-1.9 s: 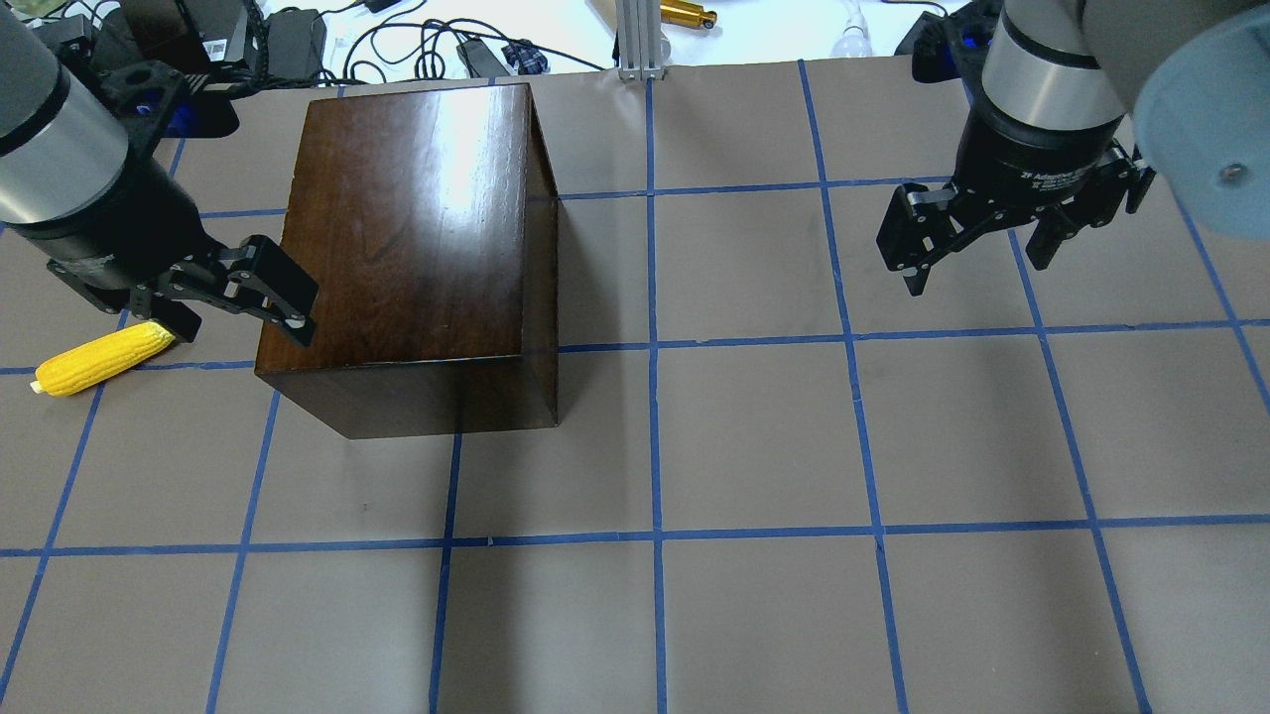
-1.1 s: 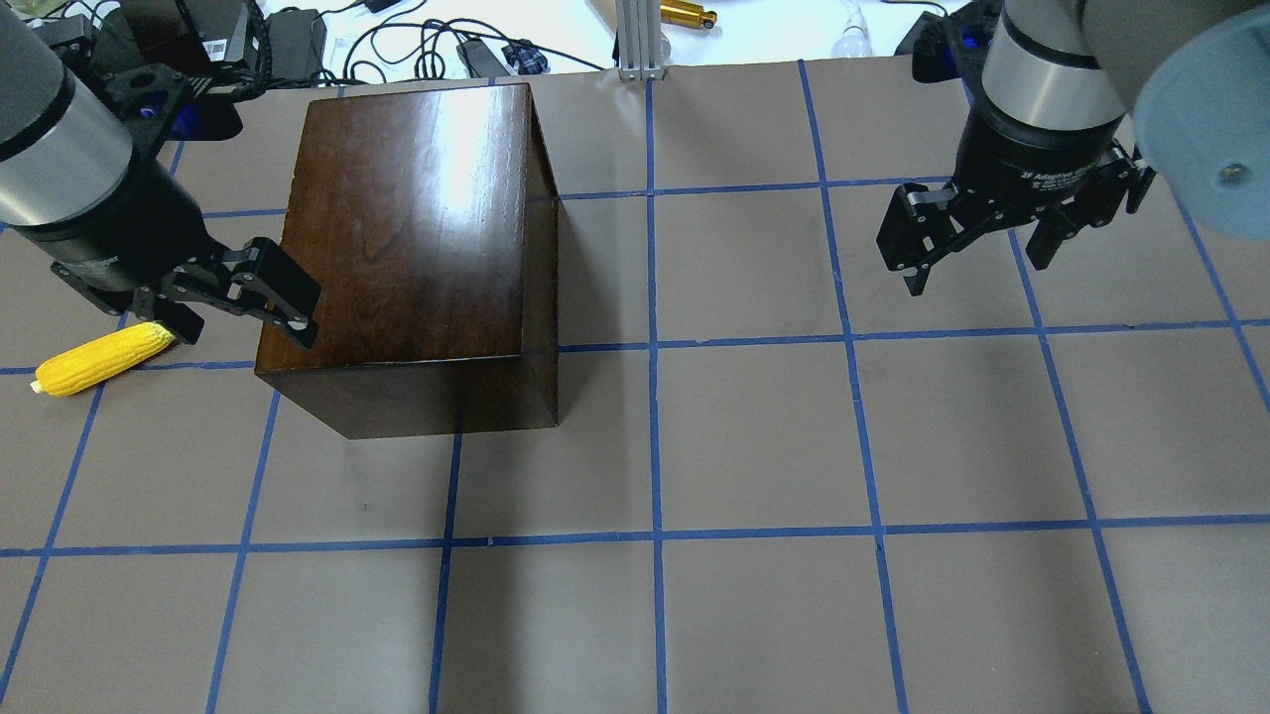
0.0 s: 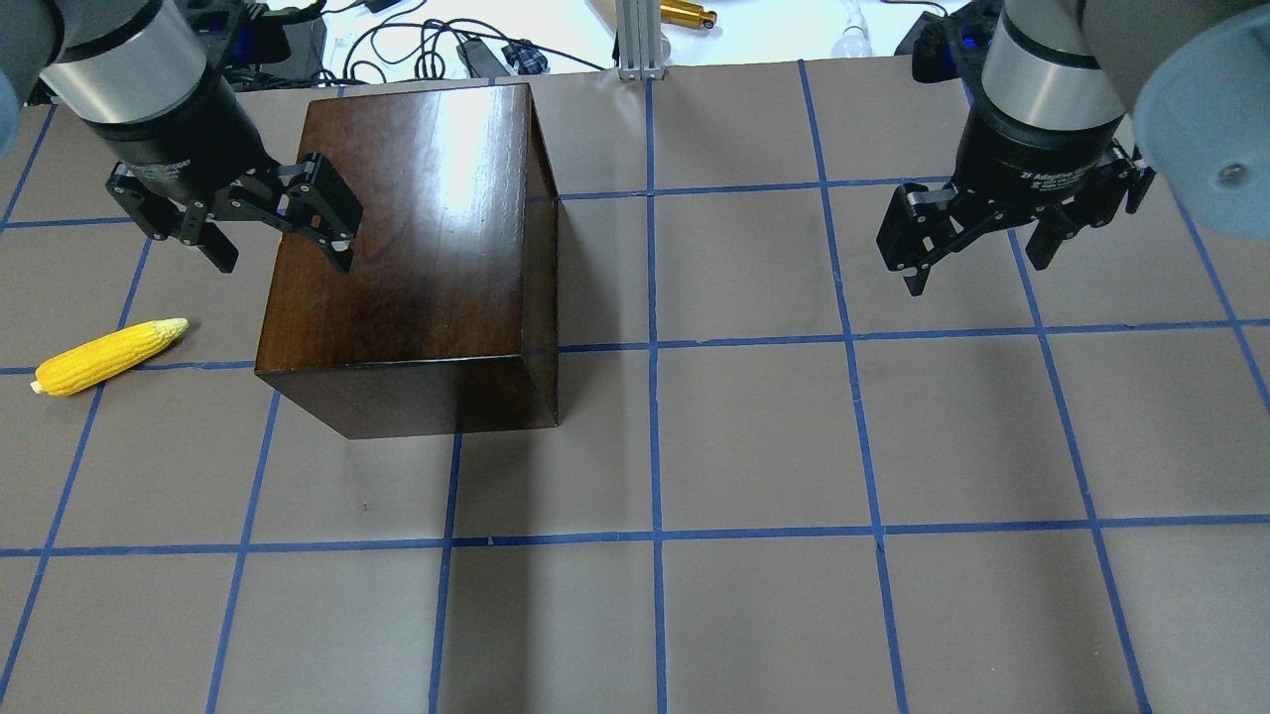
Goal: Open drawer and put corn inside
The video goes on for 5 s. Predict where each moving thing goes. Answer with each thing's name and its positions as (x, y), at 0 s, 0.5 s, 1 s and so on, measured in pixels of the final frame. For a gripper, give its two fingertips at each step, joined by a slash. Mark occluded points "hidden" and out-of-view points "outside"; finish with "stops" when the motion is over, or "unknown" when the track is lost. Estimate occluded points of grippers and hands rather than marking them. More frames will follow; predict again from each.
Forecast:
robot's left gripper: (235, 264)/(341, 264) (142, 263)/(245, 259) (44, 266)/(140, 260) (69, 261)/(148, 266) (124, 280)/(187, 270) (187, 287)/(236, 261) (221, 287)/(270, 260) (233, 290)/(281, 264) (241, 294)/(288, 269) stops

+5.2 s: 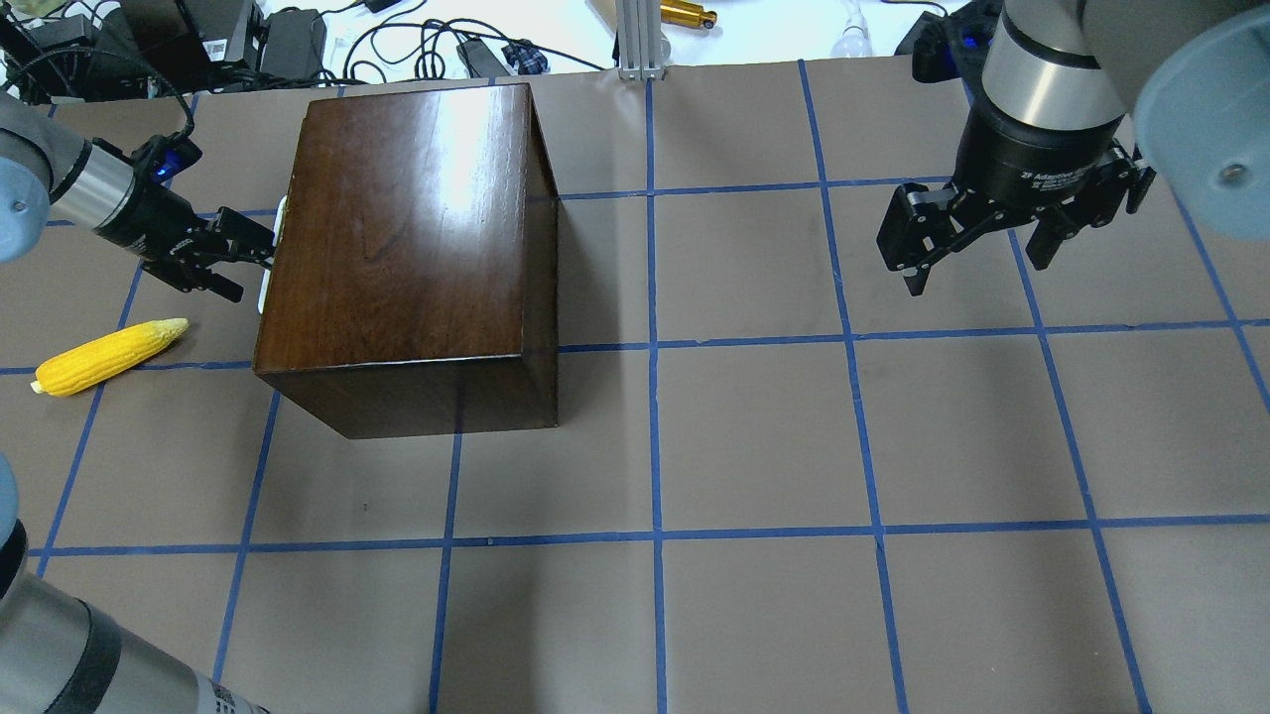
wooden drawer with pale interior: (353, 260) (335, 261) (315, 262) (293, 264) (278, 267) (266, 268) (253, 269) (242, 270) stops
robot's left gripper: (244, 295)/(291, 273) (224, 299)/(272, 278) (203, 306)/(249, 285) (182, 311)/(228, 289) (170, 315)/(216, 292) (155, 319)/(200, 296) (135, 321)/(180, 298) (122, 318)/(169, 296) (68, 294)/(123, 276) (18, 303)/(81, 302) (26, 318)/(88, 324)

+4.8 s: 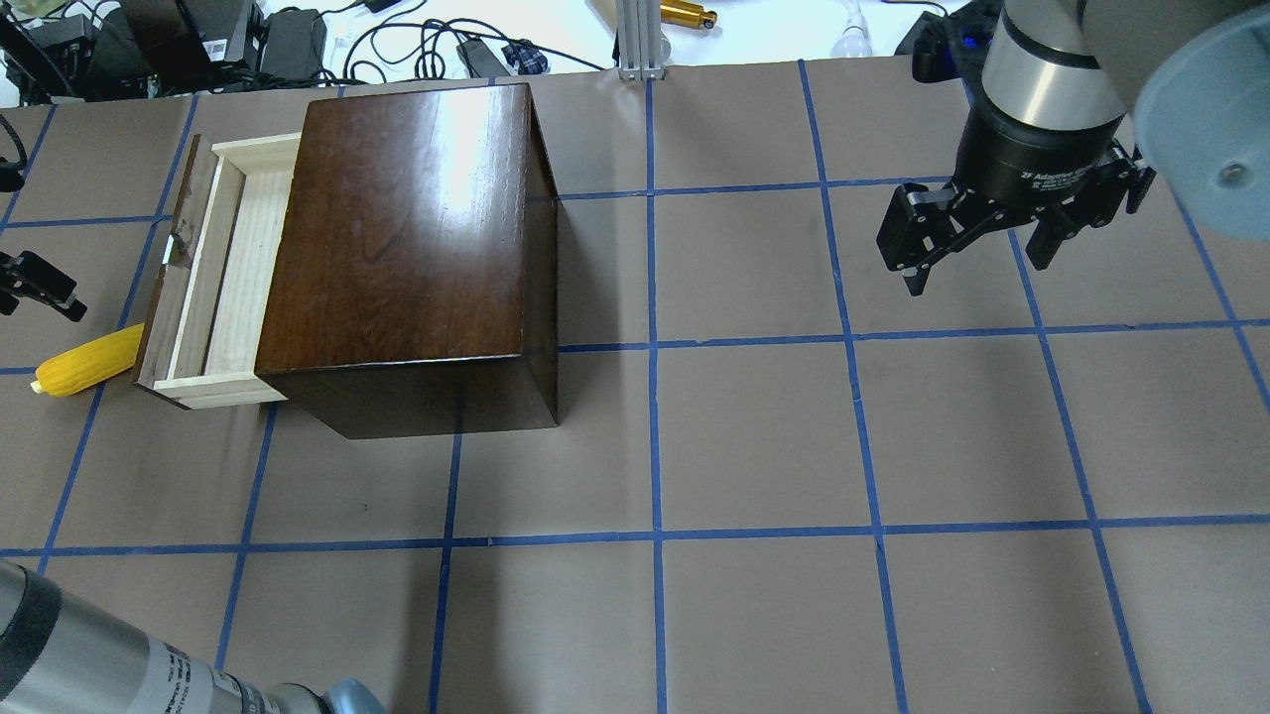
yellow corn cob: (107, 357) (107, 357) (104, 358) (100, 360) (97, 362) (97, 364) (97, 366) (90, 366) (78, 366) (69, 365) (72, 338)
robot's left gripper: (17, 310)/(79, 315) (45, 331)/(105, 337) (59, 342)/(118, 347) (61, 346)/(120, 352) (73, 353)/(130, 358) (80, 361)/(137, 366) (79, 365)/(137, 371) (88, 367)/(133, 371) (107, 369)/(114, 370) (108, 369)/(110, 369) (100, 363)/(102, 363)

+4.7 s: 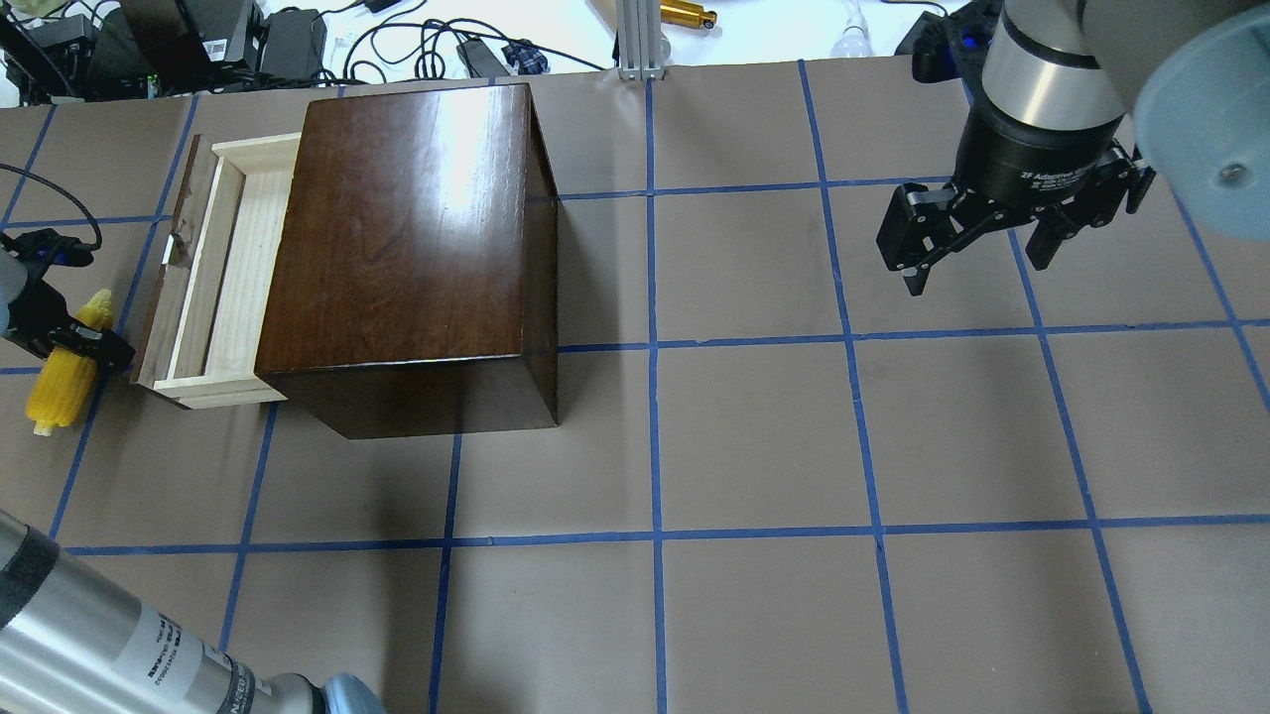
yellow corn cob: (69, 365) (74, 324) (79, 284) (83, 243) (130, 246) (178, 251) (226, 256) stops
robot's left gripper: (108, 369)/(110, 369) (87, 355)/(90, 355) (48, 307)/(50, 307) (128, 258)/(131, 258) (199, 243)/(201, 243) (211, 244)/(229, 241) (181, 238)/(251, 225) (166, 232)/(242, 218) (119, 216)/(208, 202) (173, 205)/(271, 193) (304, 210)/(405, 205)

